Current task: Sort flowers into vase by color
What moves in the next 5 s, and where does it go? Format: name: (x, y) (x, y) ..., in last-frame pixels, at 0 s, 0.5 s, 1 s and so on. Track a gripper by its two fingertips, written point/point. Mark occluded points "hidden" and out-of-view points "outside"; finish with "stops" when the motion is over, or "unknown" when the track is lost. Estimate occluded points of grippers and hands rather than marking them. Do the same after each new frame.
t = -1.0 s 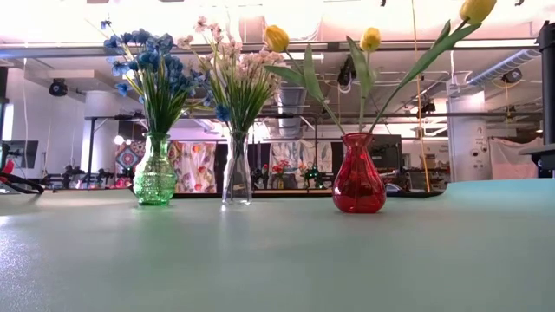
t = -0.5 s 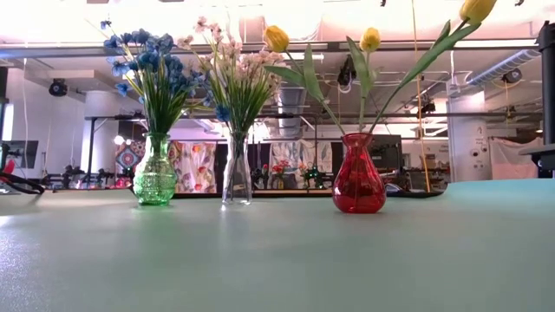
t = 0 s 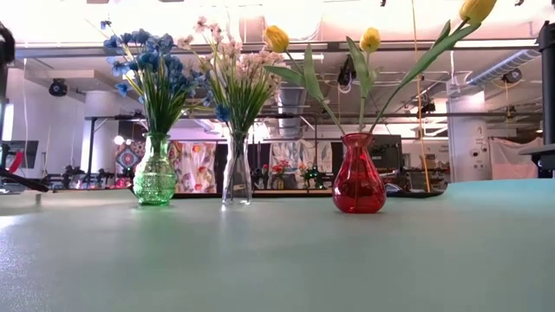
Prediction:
yellow tulip with long stem and leaves: (426, 69) (426, 69) (426, 69) (426, 81) (418, 77) (410, 74) stops
robot's left gripper: outside outside outside outside outside outside (47, 3)/outside (48, 16)/outside (49, 28)/outside (50, 39)/outside (50, 48)/outside
robot's right gripper: outside outside outside outside outside outside outside/(527, 12) outside/(510, 67) outside/(532, 37) stops

